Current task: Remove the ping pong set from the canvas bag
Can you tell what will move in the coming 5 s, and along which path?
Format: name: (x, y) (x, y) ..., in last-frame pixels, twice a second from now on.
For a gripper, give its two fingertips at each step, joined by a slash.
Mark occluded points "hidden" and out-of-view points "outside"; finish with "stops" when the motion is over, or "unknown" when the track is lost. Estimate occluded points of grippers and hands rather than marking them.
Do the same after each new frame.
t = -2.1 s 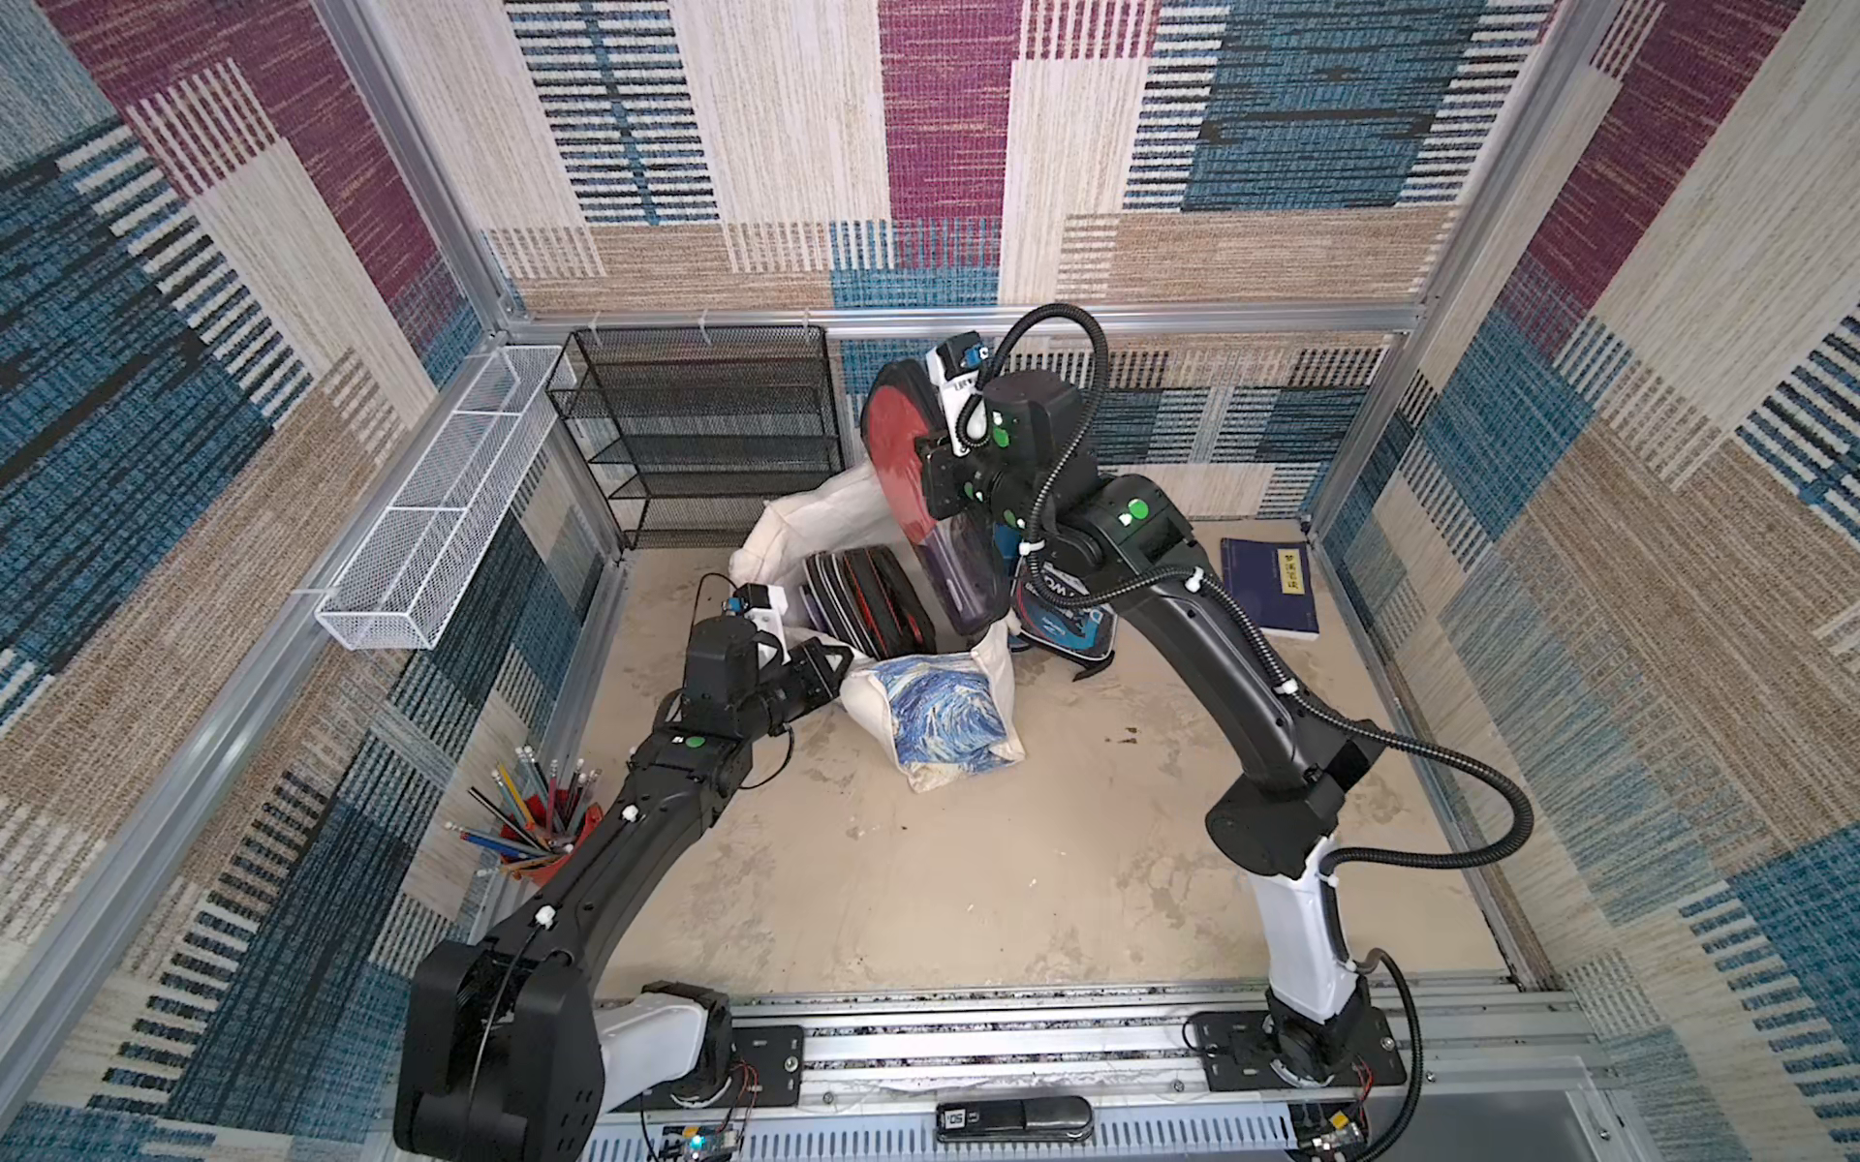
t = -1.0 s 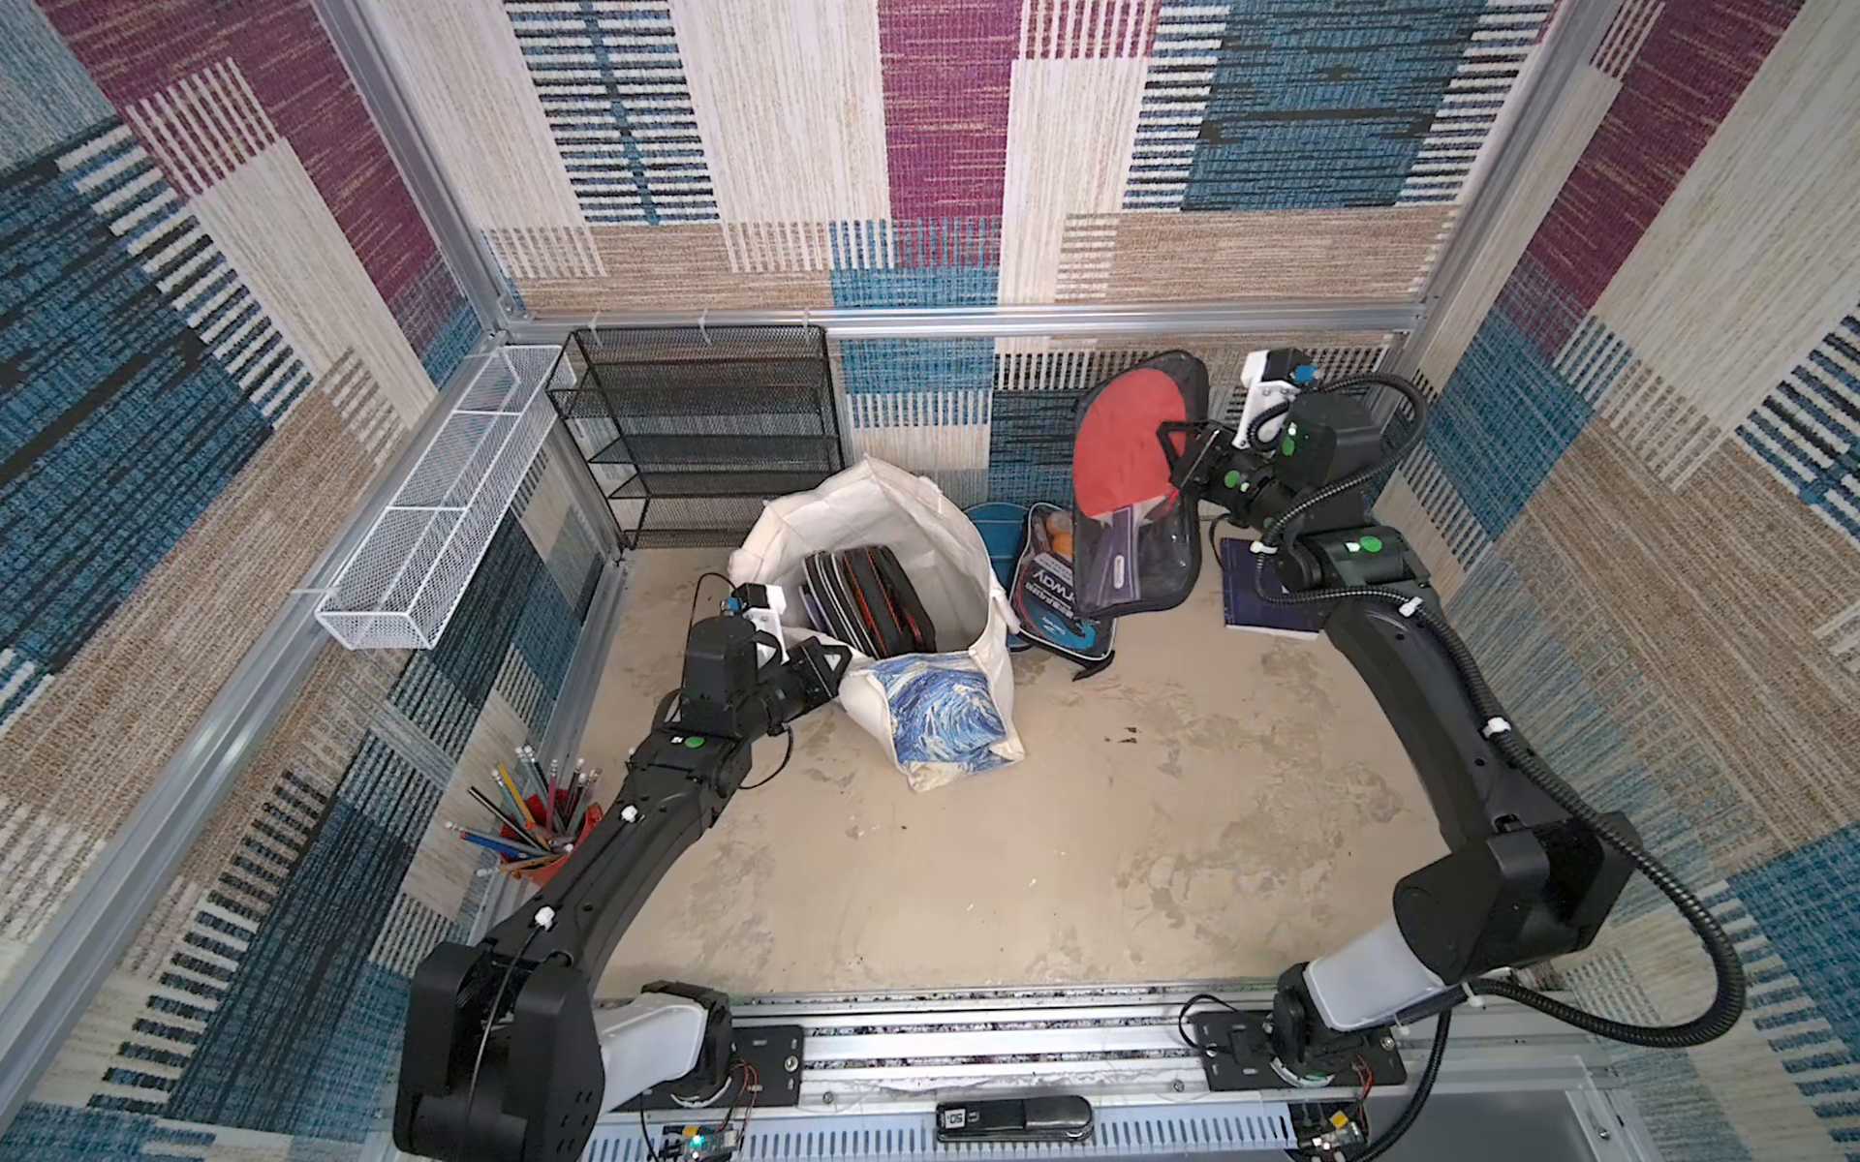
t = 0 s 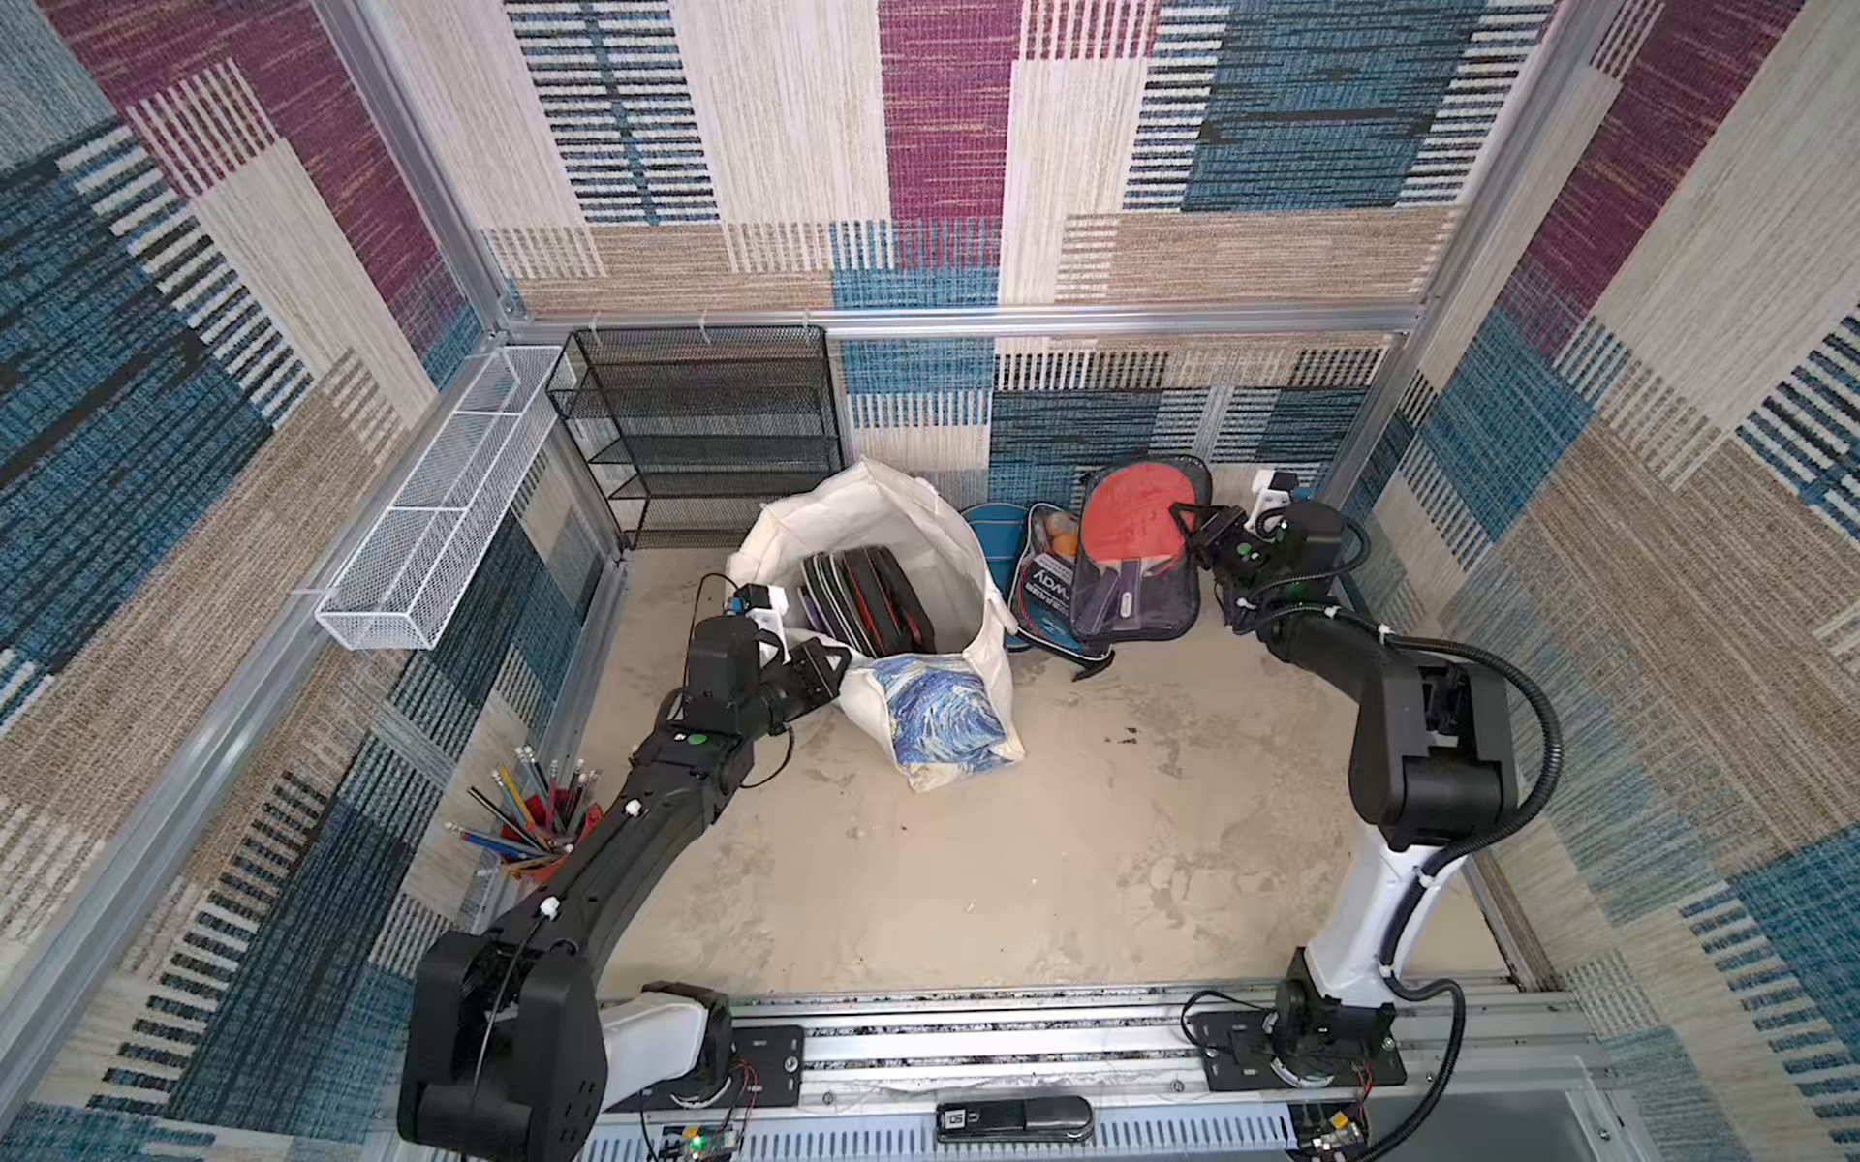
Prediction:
clear case with red paddles: (1139, 549) (1125, 564) (1122, 575) (1128, 584) stops
robot's left gripper: (848, 654)/(849, 653) (847, 652)/(848, 652) (847, 652)/(848, 652) (847, 652)/(848, 652) (846, 652)/(847, 651) (844, 655)/(845, 654) (844, 655)/(844, 654) (844, 656)/(845, 655) (856, 654)/(856, 653) (867, 677)/(868, 677) (879, 693)/(879, 692)
robot's right gripper: (1173, 506)/(1175, 512) (1162, 524)/(1164, 530) (1156, 531)/(1161, 548) (1152, 536)/(1168, 567) (1129, 550)/(1161, 582) (1135, 553)/(1179, 586) (1145, 555)/(1196, 585) (1102, 492)/(1163, 507) (929, 486)/(996, 464) (826, 574)/(883, 543) (876, 573)/(927, 552)

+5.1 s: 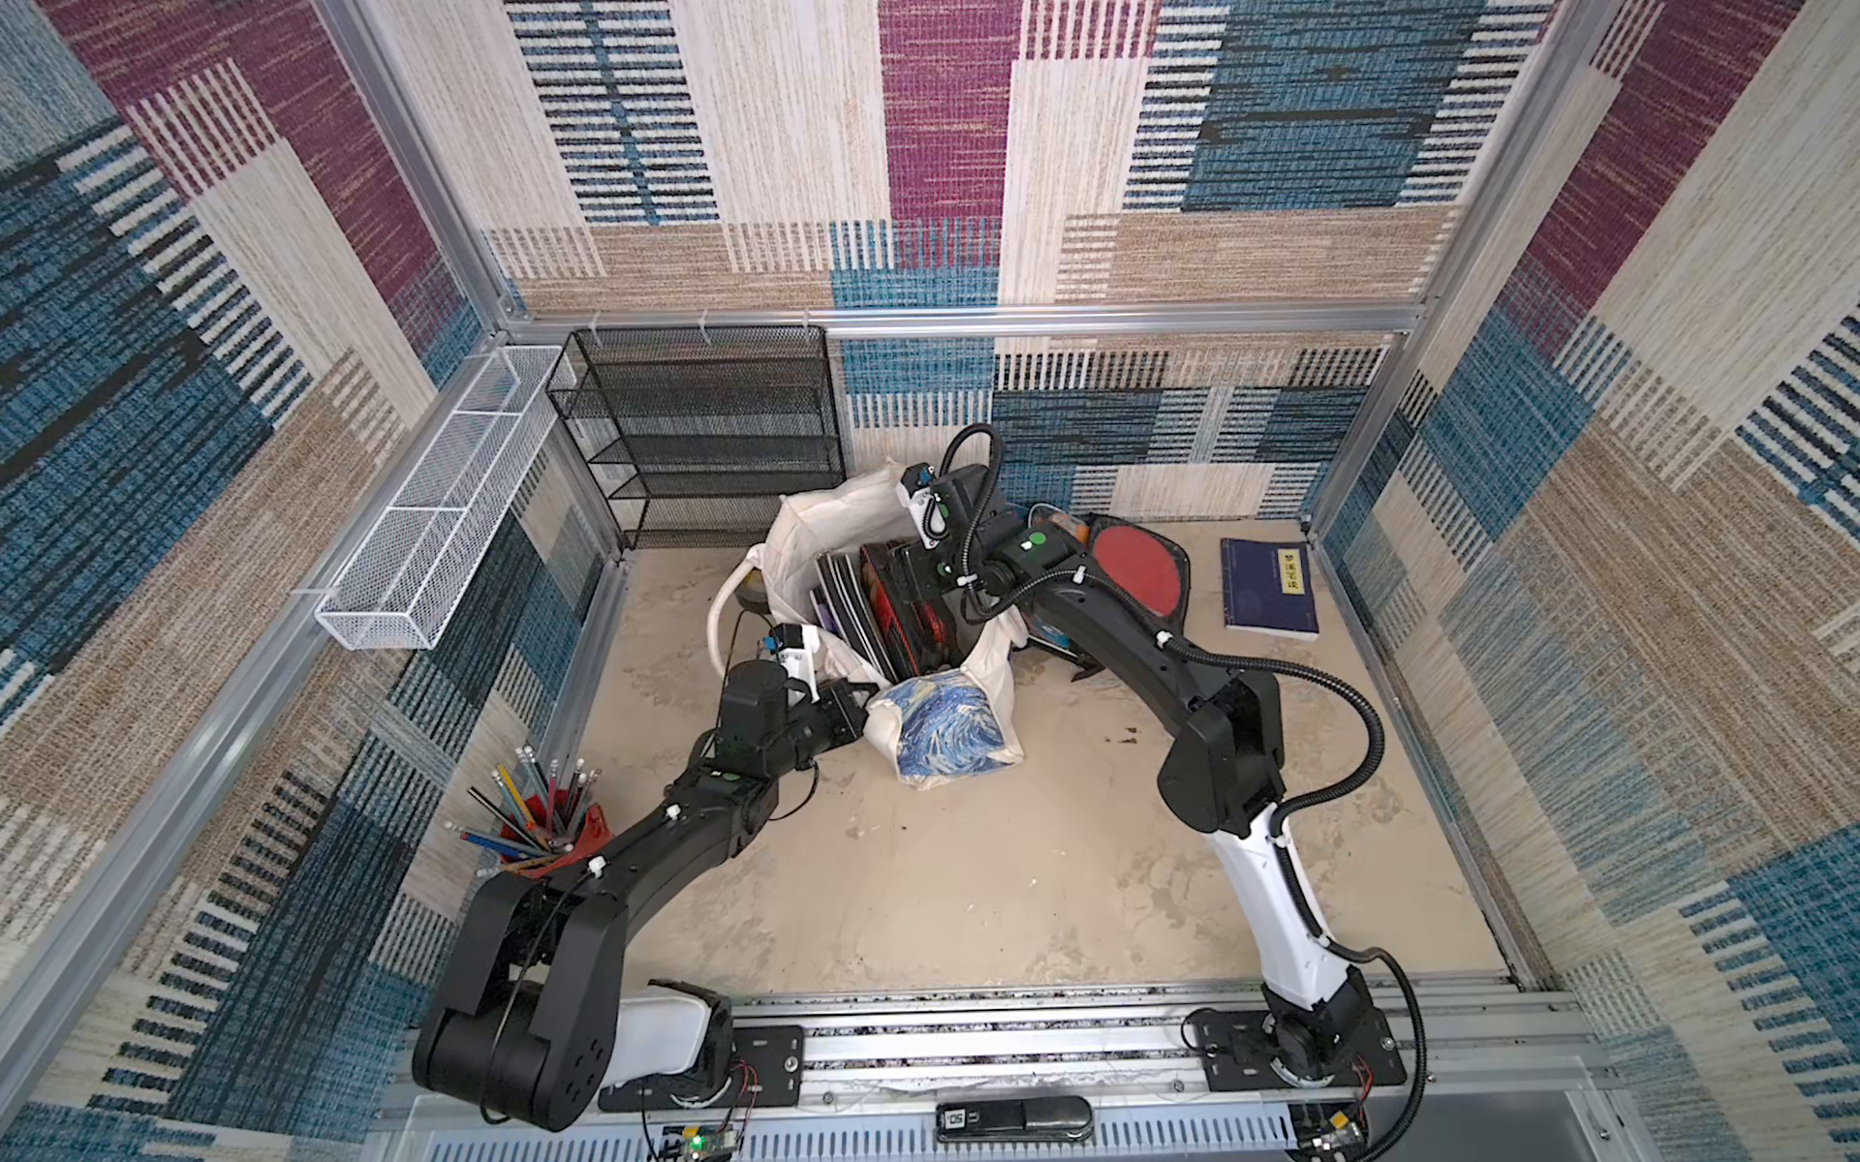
white canvas bag with blue print: (895, 622) (895, 622) (893, 622) (887, 622) (881, 622) (878, 625) (860, 619) (835, 614) (818, 621) stops
clear case with red paddles: (921, 604) (923, 604) (924, 604) (922, 585) (918, 561) (930, 503) (1029, 519) (1108, 625) (1083, 721) (1051, 743) (1022, 760)
purple paddle case: (840, 613) (842, 613) (841, 613) (832, 613) (822, 613) (820, 613) (806, 611) (786, 612) (778, 622) (804, 630) (825, 636)
olive green paddle case: (863, 610) (865, 610) (864, 610) (854, 610) (843, 610) (837, 610) (828, 608) (808, 609) (799, 620) (820, 629) (837, 636)
robot's left gripper: (880, 692)/(880, 692) (881, 689)/(882, 689) (878, 687)/(879, 687) (862, 676)/(862, 676) (849, 673)/(850, 672) (843, 669)/(843, 668) (806, 659)/(807, 659) (773, 666)/(774, 665) (753, 666)/(754, 666) stops
robot's right gripper: (886, 572)/(931, 554) (912, 578)/(949, 564) (917, 602)/(941, 590) (916, 589)/(924, 585) (909, 530)/(919, 526) (931, 454)/(943, 451) (1048, 466)/(1059, 465) (1137, 572)/(1148, 573) (1093, 678)/(1101, 679) (1070, 717)/(1078, 720) (1049, 716)/(1055, 719)

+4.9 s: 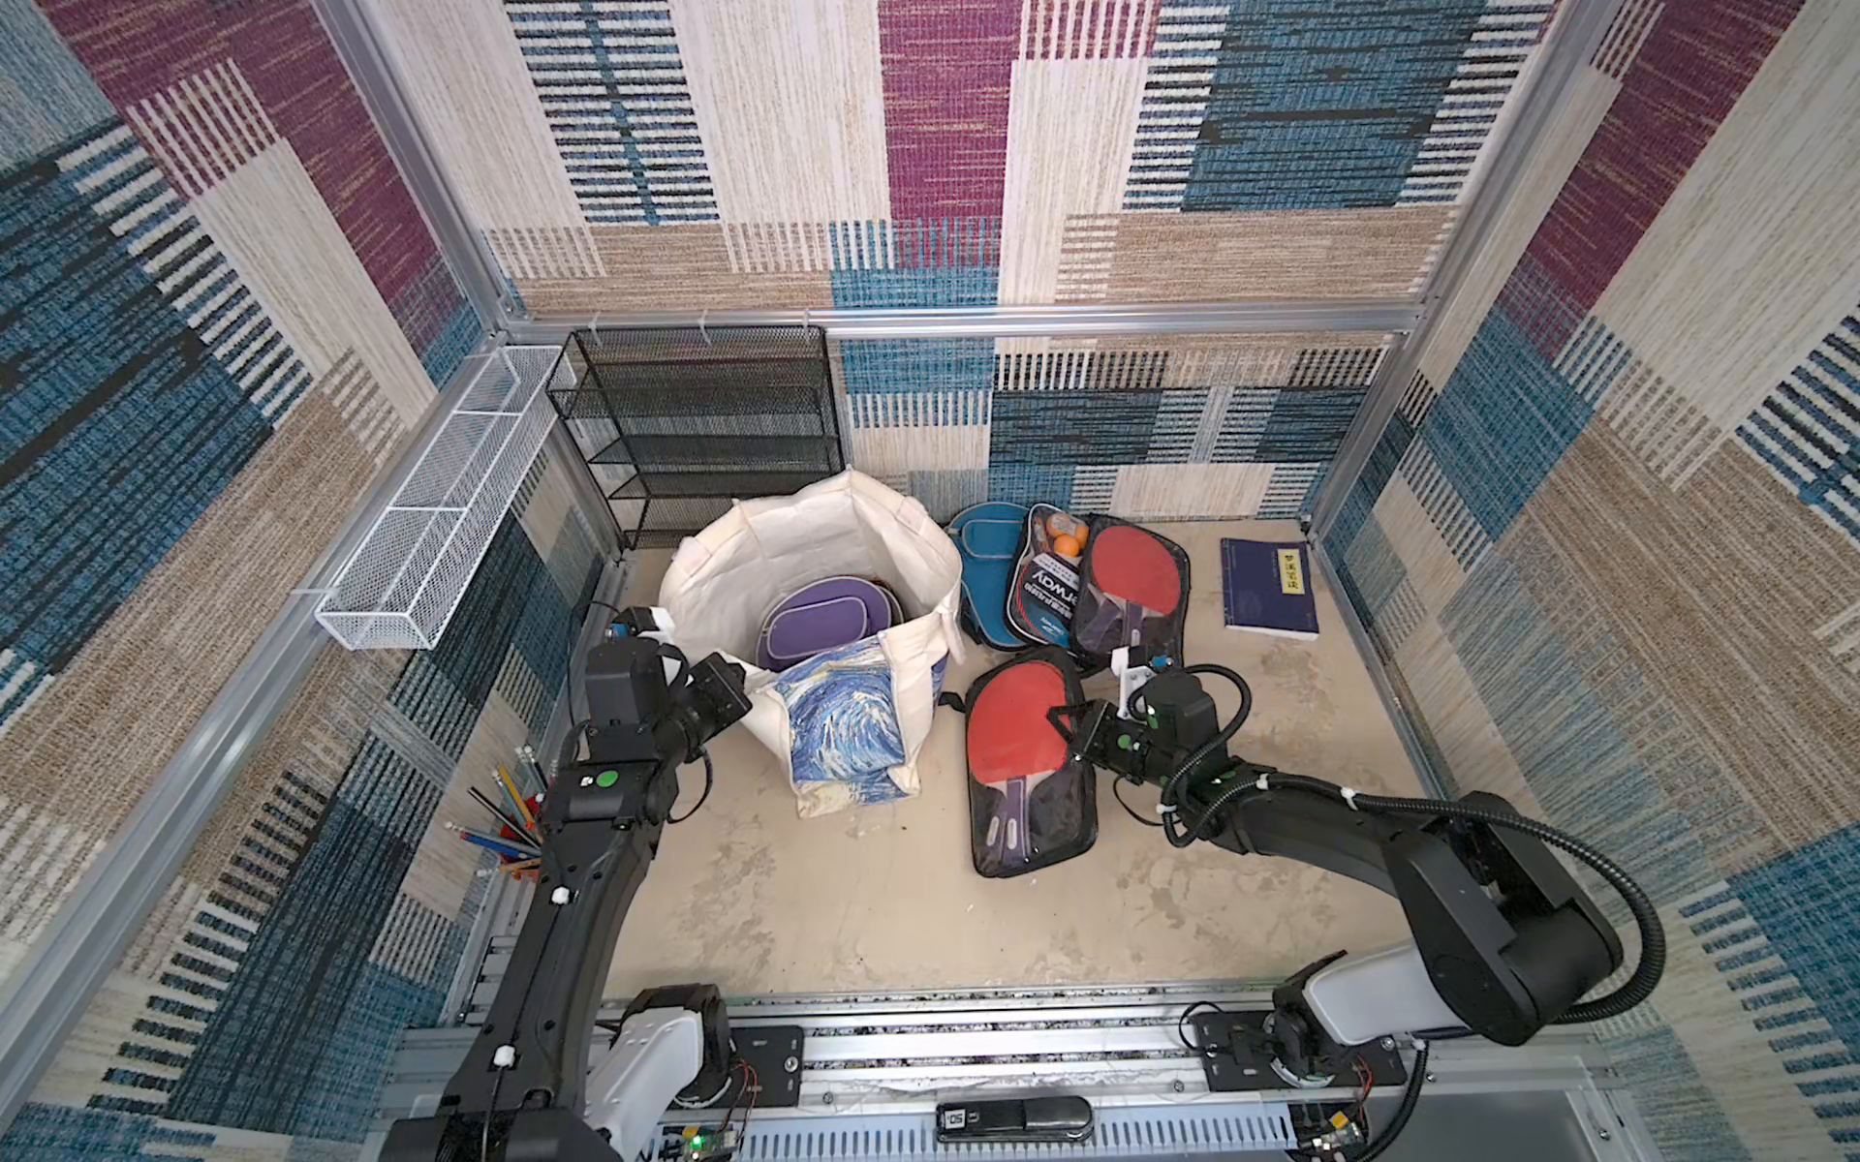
white canvas bag with blue print: (814, 630) (814, 630) (814, 630) (816, 630) (819, 633) (831, 638) (838, 649) (845, 665) stops
robot's left gripper: (740, 670)/(741, 669) (741, 668)/(742, 668) (740, 668)/(741, 667) (746, 667)/(747, 666) (768, 678)/(769, 678) (798, 721)/(798, 721) (805, 736)/(806, 735) (803, 746)/(804, 746) stops
robot's right gripper: (1051, 716)/(1058, 719) (1038, 715)/(1044, 719) (1039, 732)/(1073, 750) (1037, 691)/(1092, 709) (956, 571)/(1024, 560) (838, 617)/(902, 584) (860, 694)/(917, 658) (886, 718)/(946, 685) (884, 661)/(942, 641) (866, 648)/(920, 637) (881, 660)/(938, 653)

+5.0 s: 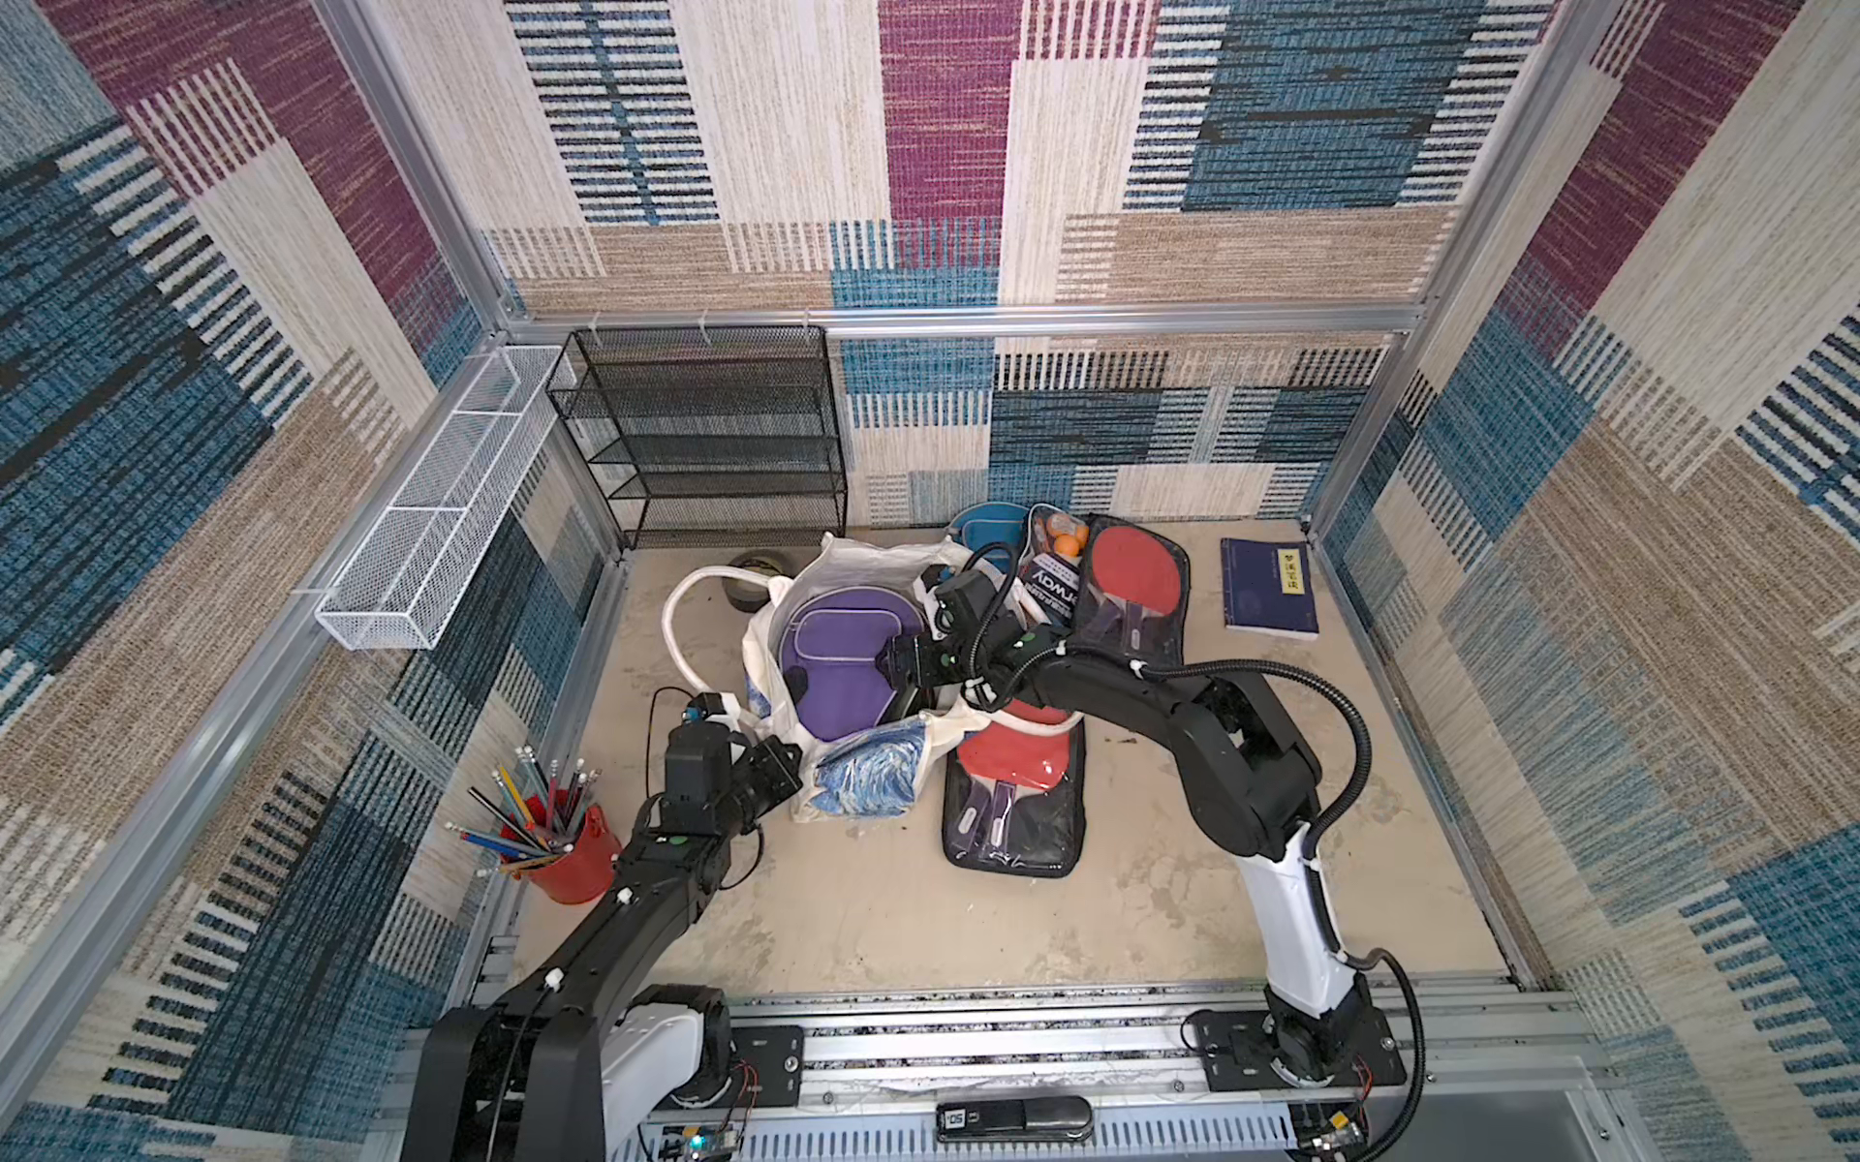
purple paddle case: (843, 665) (843, 664) (842, 662) (840, 662) (828, 657) (817, 651) (820, 633) (839, 595) (869, 566) (944, 581) (1019, 596)
robot's right gripper: (881, 660)/(938, 653) (883, 631)/(943, 622) (871, 637)/(929, 630) (858, 645)/(911, 640) (865, 630)/(873, 630) (850, 620)/(857, 619) (854, 591)/(860, 589) (866, 563)/(872, 561) (904, 509)/(910, 508) (962, 463)/(968, 462) (1080, 515)/(1084, 516)

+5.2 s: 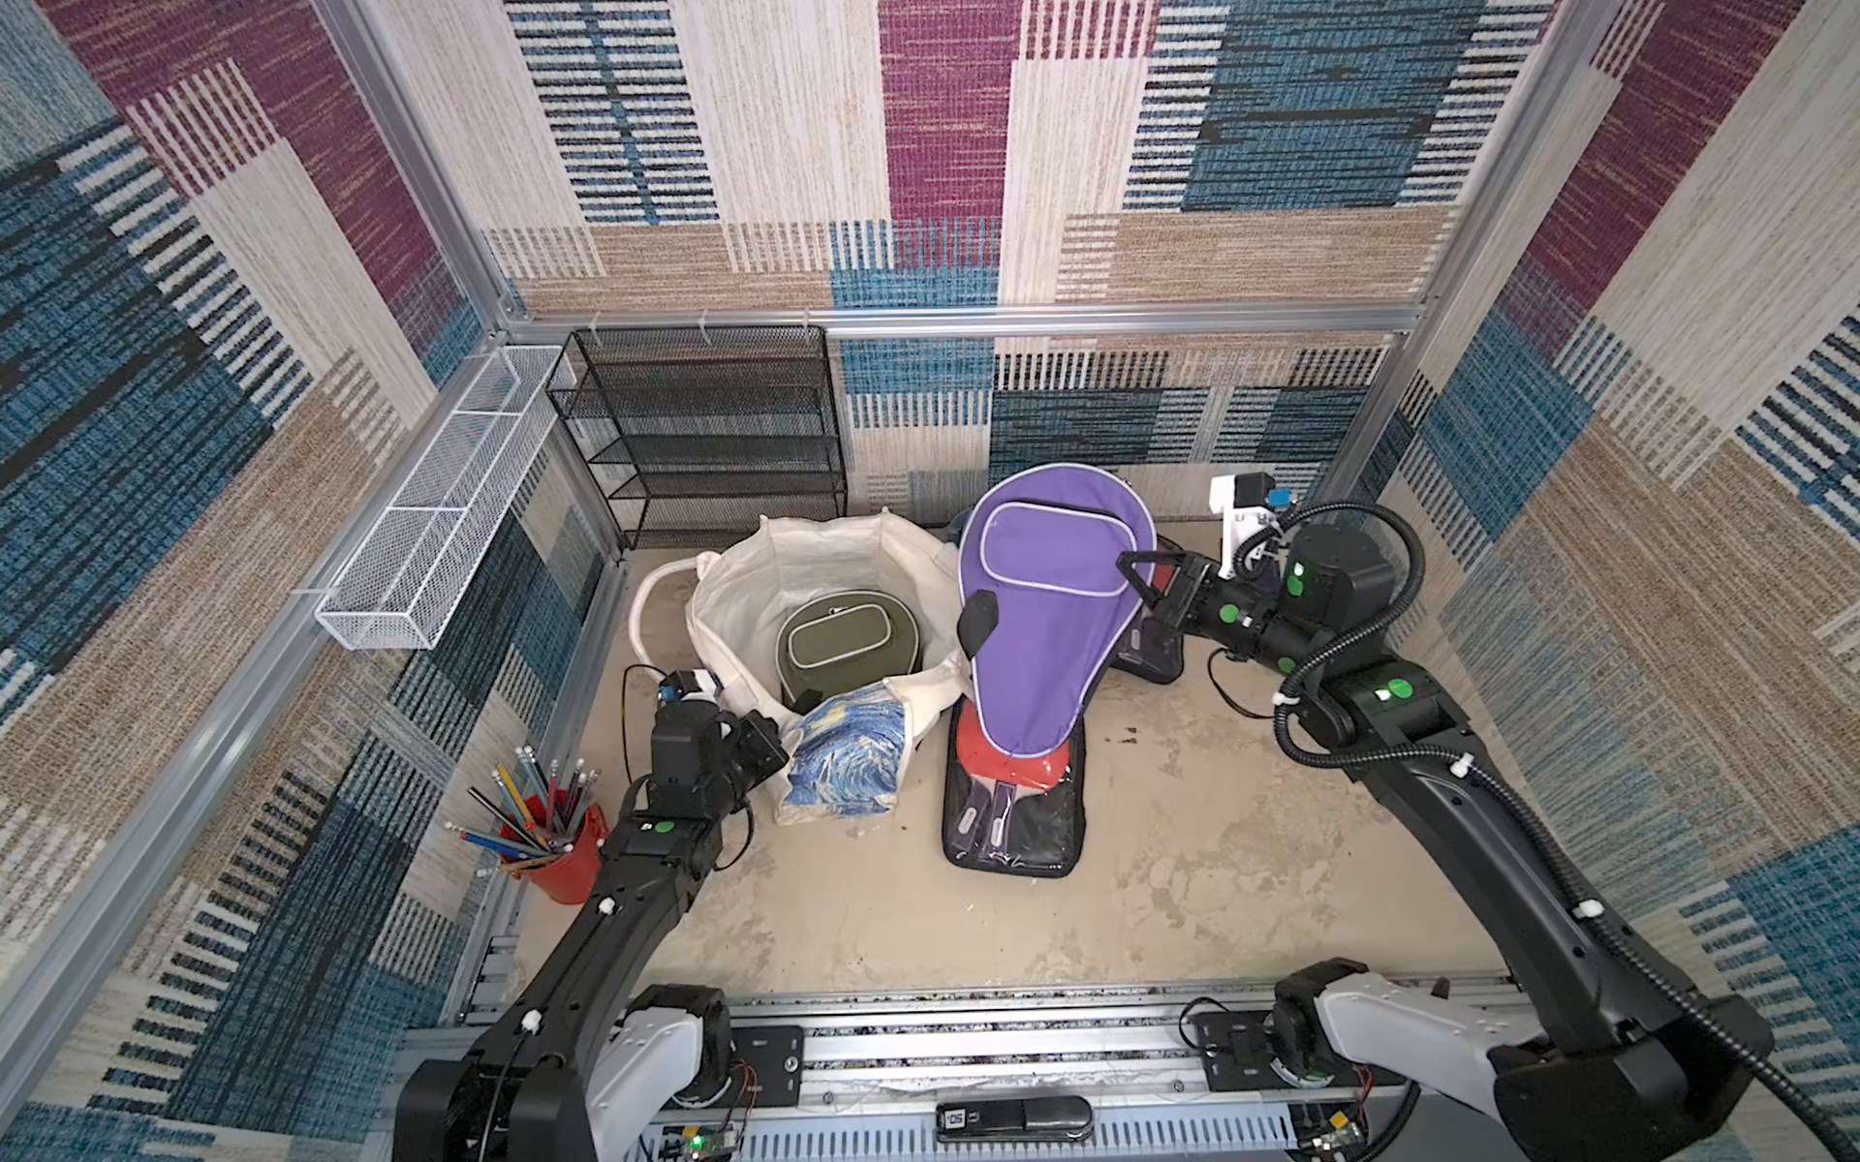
purple paddle case: (1049, 601) (1064, 678) (1078, 755) (1077, 774) stops
robot's left gripper: (773, 724)/(773, 723) (769, 722)/(770, 721) (765, 722)/(766, 721) (766, 724)/(767, 723) (767, 723)/(768, 722) (769, 722)/(770, 722) (776, 722)/(776, 722) (778, 721)/(778, 720) (775, 741)/(775, 741) (776, 779)/(777, 779) (776, 777)/(776, 777)
robot's right gripper: (1121, 558)/(1125, 560) (1156, 663)/(1160, 666) (1139, 721)/(1143, 724) (1134, 736)/(1138, 740) (1128, 720)/(1157, 743) (1137, 668)/(1185, 692) (993, 591)/(1043, 579) (866, 669)/(880, 660) (894, 747)/(896, 746) (892, 750)/(894, 749) (877, 708)/(899, 699)

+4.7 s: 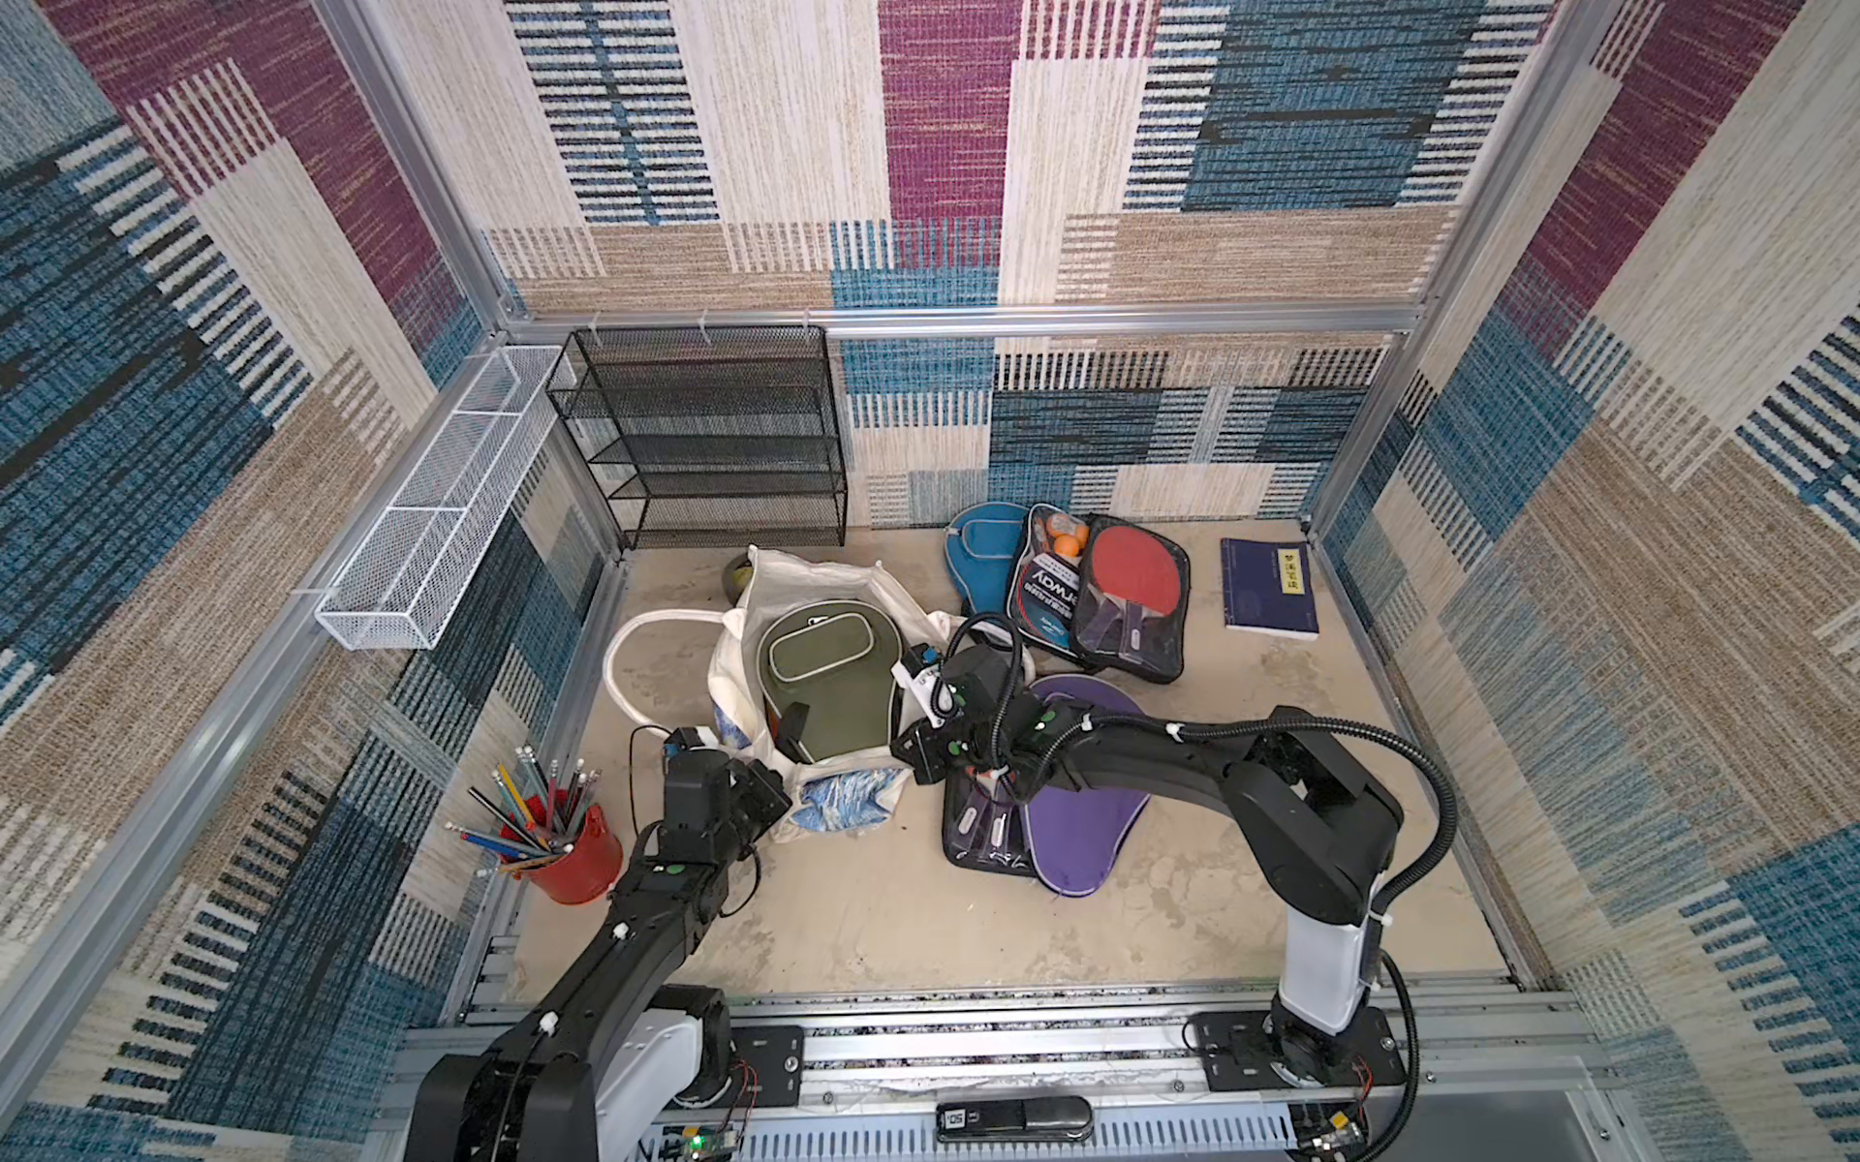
olive green paddle case: (828, 680) (825, 680) (825, 677) (817, 674) (814, 671) (811, 662) (822, 639) (840, 651) (835, 662) stops
robot's right gripper: (896, 749)/(898, 748) (862, 687)/(885, 678) (885, 658)/(923, 650) (863, 646)/(906, 638) (861, 642)/(876, 639) (863, 624)/(865, 624) (881, 602)/(883, 602) (916, 621)/(921, 621) (876, 626)/(929, 619) (863, 646)/(916, 641) (868, 654)/(922, 656)

